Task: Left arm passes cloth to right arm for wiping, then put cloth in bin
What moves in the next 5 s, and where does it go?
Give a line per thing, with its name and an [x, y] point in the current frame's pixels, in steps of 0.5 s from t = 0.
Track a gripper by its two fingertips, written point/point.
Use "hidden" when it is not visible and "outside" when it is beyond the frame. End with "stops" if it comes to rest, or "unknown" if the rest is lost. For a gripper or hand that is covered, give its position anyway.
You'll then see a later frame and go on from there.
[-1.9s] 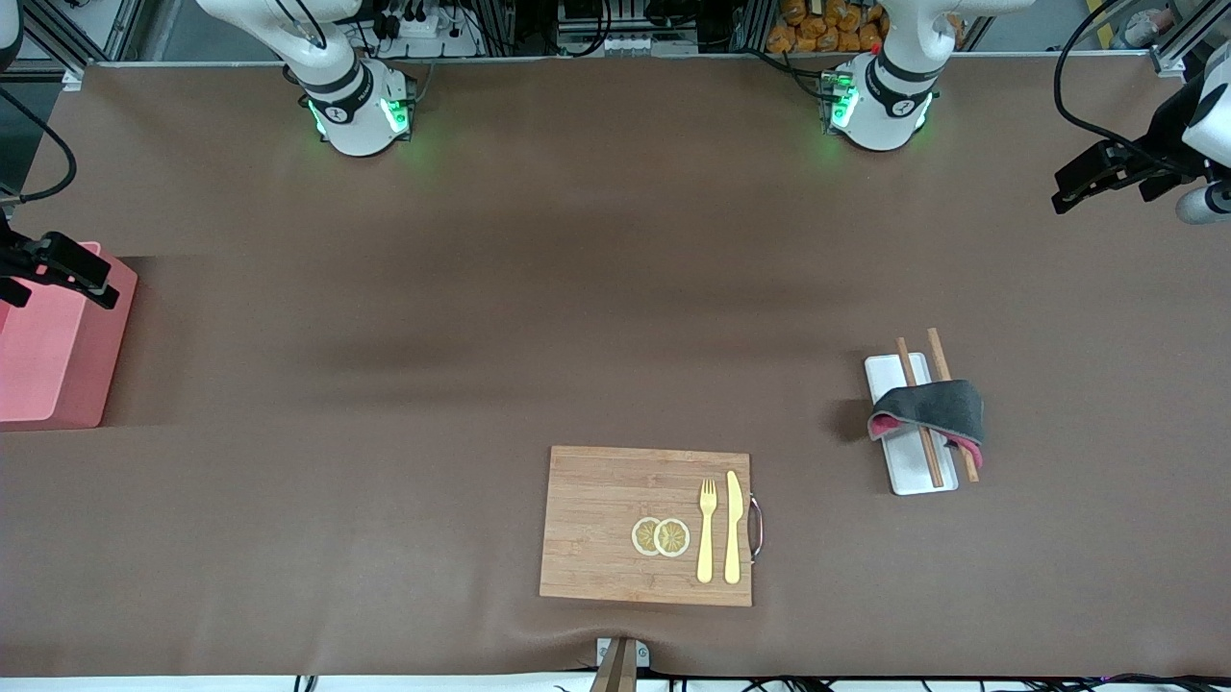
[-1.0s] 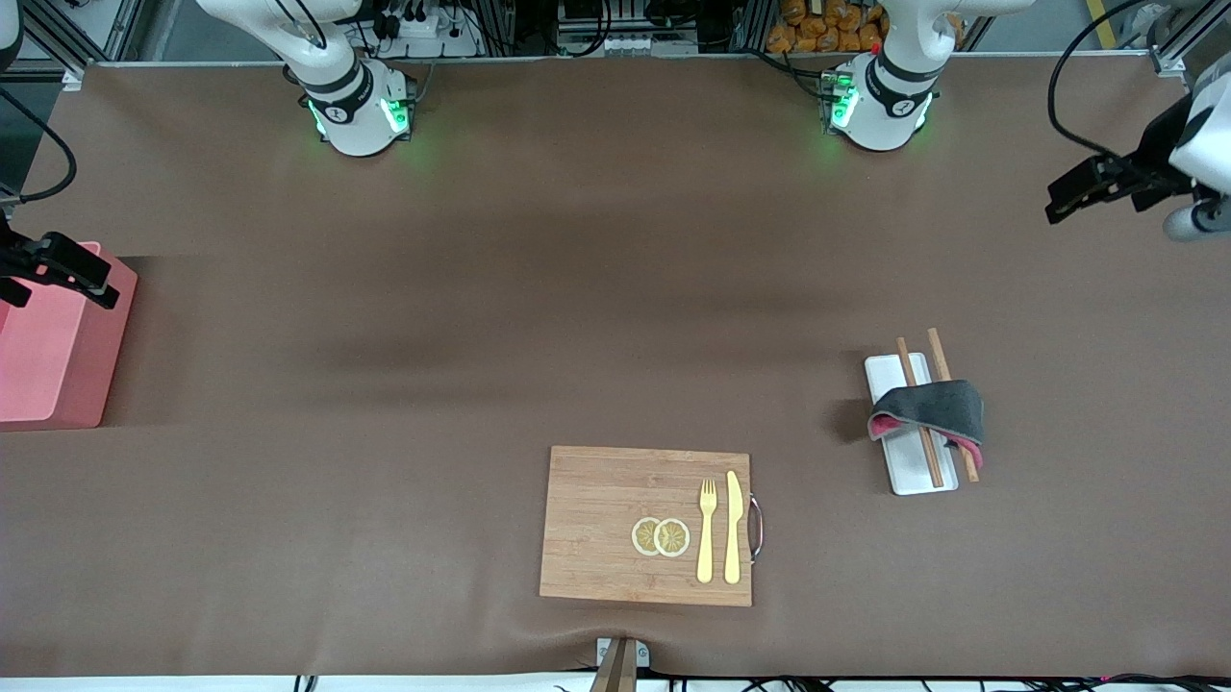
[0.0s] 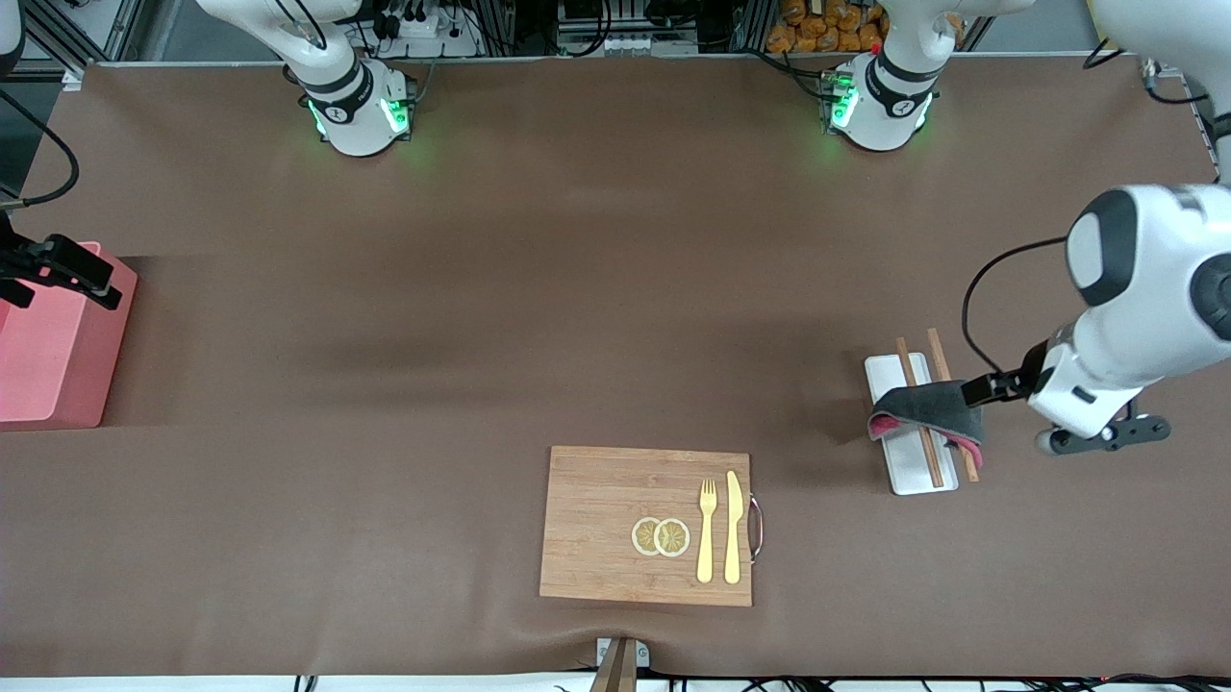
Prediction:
grey and pink cloth: [929, 413] [929, 413] [929, 413] [929, 413] [929, 413] [929, 413] [928, 414] [896, 406] [840, 388] [768, 367] [608, 322]
robot's left gripper: [972, 401]/[1035, 391] [946, 415]/[999, 407] [940, 414]/[985, 407] [942, 414]/[978, 408] [945, 413]/[971, 409] [949, 412]/[965, 410] [956, 411]/[958, 411] [954, 414]/[956, 414] [932, 395]/[934, 395] [778, 343]/[780, 343] [614, 294]/[616, 293]
robot's right gripper: [32, 301]/[114, 302] [32, 301]/[113, 302] [32, 301]/[113, 302] [33, 301]/[114, 302] [34, 301]/[115, 303] [37, 302]/[117, 303] [38, 301]/[118, 303] [40, 299]/[120, 301] [49, 291]/[125, 300] [166, 260]/[220, 291] [312, 252]/[344, 303]

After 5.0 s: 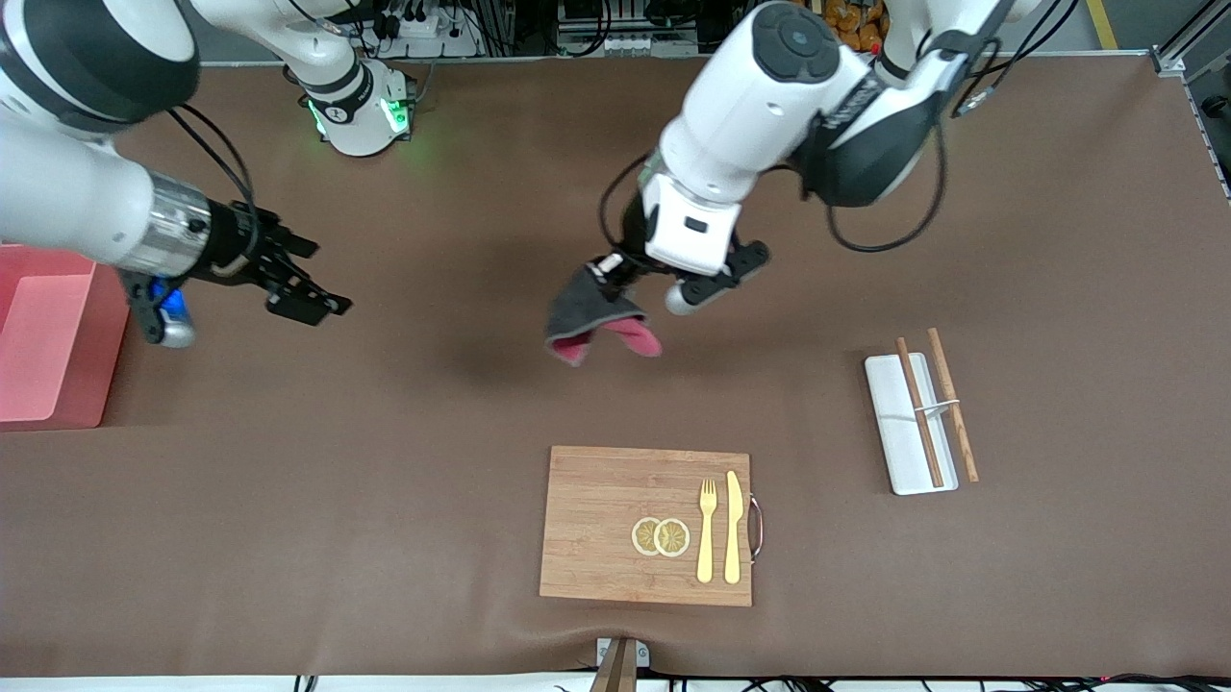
grey and pink cloth: [598, 319] [545, 310] [493, 302] [474, 304] [477, 315] [481, 326] [459, 341] [418, 358] [347, 372] [175, 379] [168, 390]
robot's left gripper: [605, 293]/[607, 292] [496, 283]/[497, 282] [482, 290]/[483, 288] [470, 281]/[471, 280] [483, 306]/[493, 289] [610, 336]/[637, 286] [776, 336]/[828, 300] [938, 350]/[1004, 328] [1048, 330]/[1128, 315] [1056, 307]/[1139, 292] [1086, 291]/[1166, 278]
robot's right gripper: [320, 253]/[350, 305] [392, 268]/[411, 328] [439, 275]/[458, 337] [462, 291]/[472, 325] [472, 306]/[473, 309] [455, 323]/[457, 326] [457, 346]/[459, 348] [433, 363]/[435, 364] [330, 373]/[332, 374] [162, 383]/[164, 383] [147, 393]/[150, 393]

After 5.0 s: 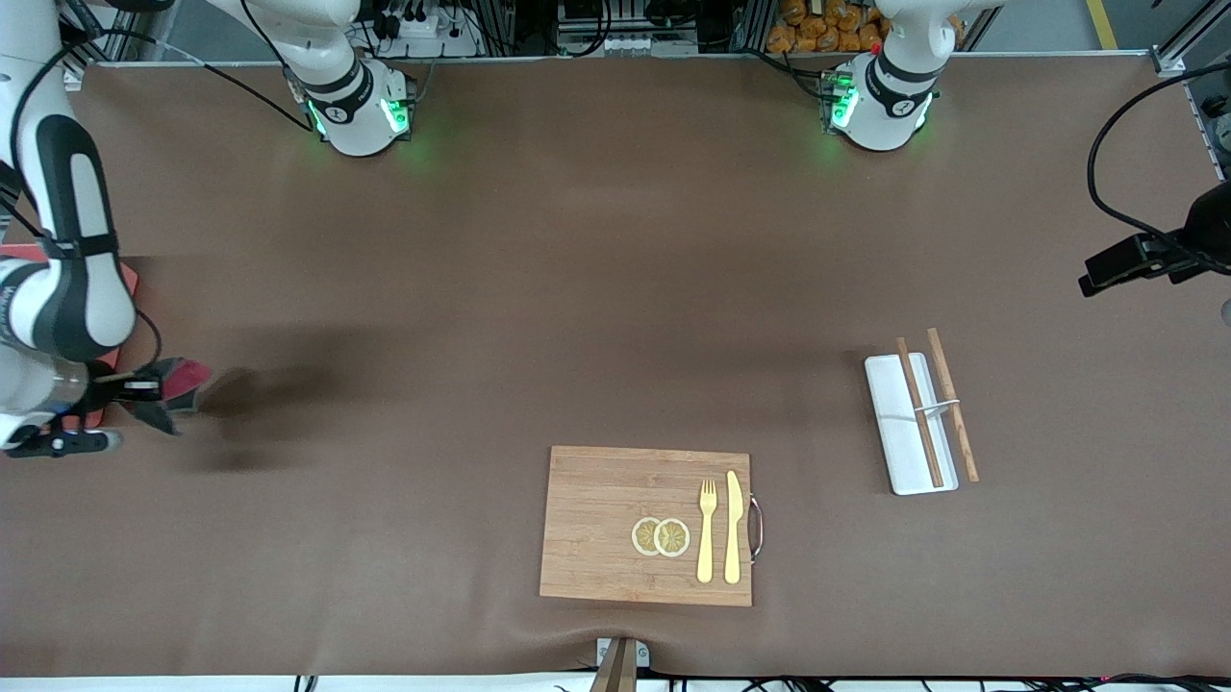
grey and pink cloth: [167, 390] [254, 395] [336, 396] [438, 385] [454, 372] [344, 359] [174, 346] [20, 336] [26, 347] [32, 359] [33, 361]
robot's left gripper: [1087, 289]/[1166, 276] [1073, 262]/[1151, 249] [1073, 258]/[1151, 246] [1071, 256]/[1150, 244] [1071, 252]/[1151, 239] [1068, 250]/[1147, 237] [1057, 249]/[1136, 238] stops
robot's right gripper: [153, 394]/[156, 393] [238, 400]/[241, 401] [328, 402]/[330, 403] [429, 388]/[431, 389] [473, 378]/[475, 379] [328, 386]/[331, 388] [125, 382]/[127, 382] outside outside outside/[3, 343] outside

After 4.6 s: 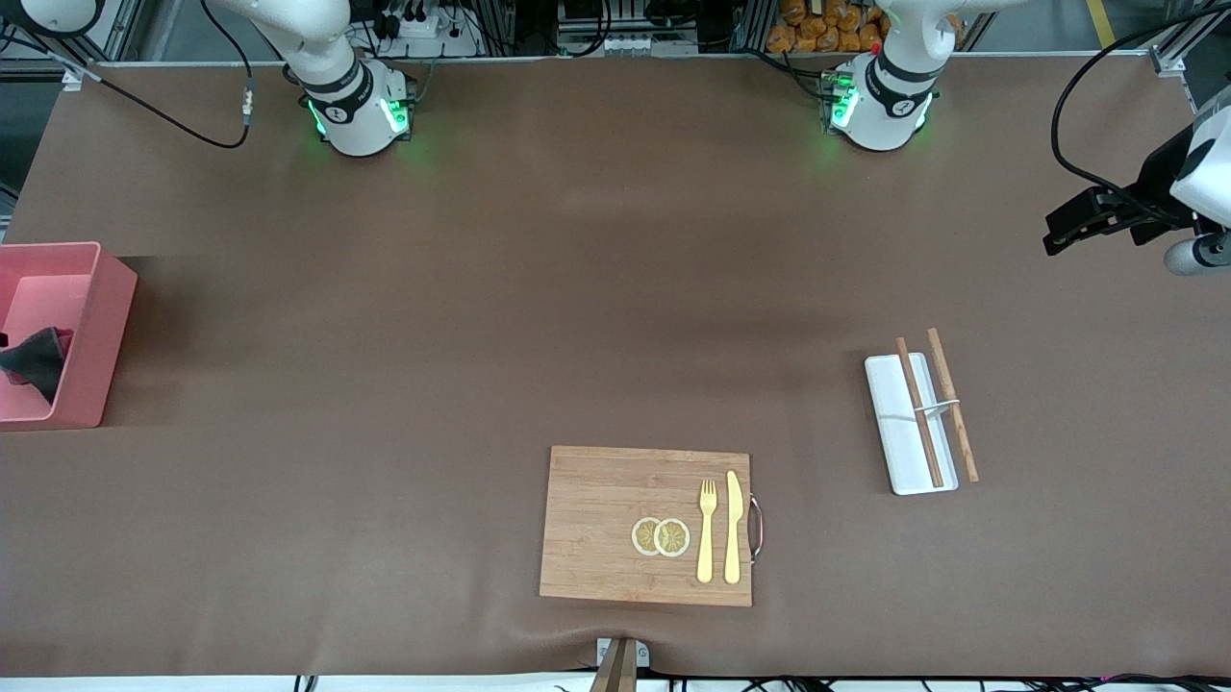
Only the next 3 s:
robot's right gripper: outside outside/[6, 324] [41, 323]/[110, 314] [123, 321]/[192, 325] [83, 287]/[155, 292] [38, 298]/[115, 303] [33, 307]/[116, 313]

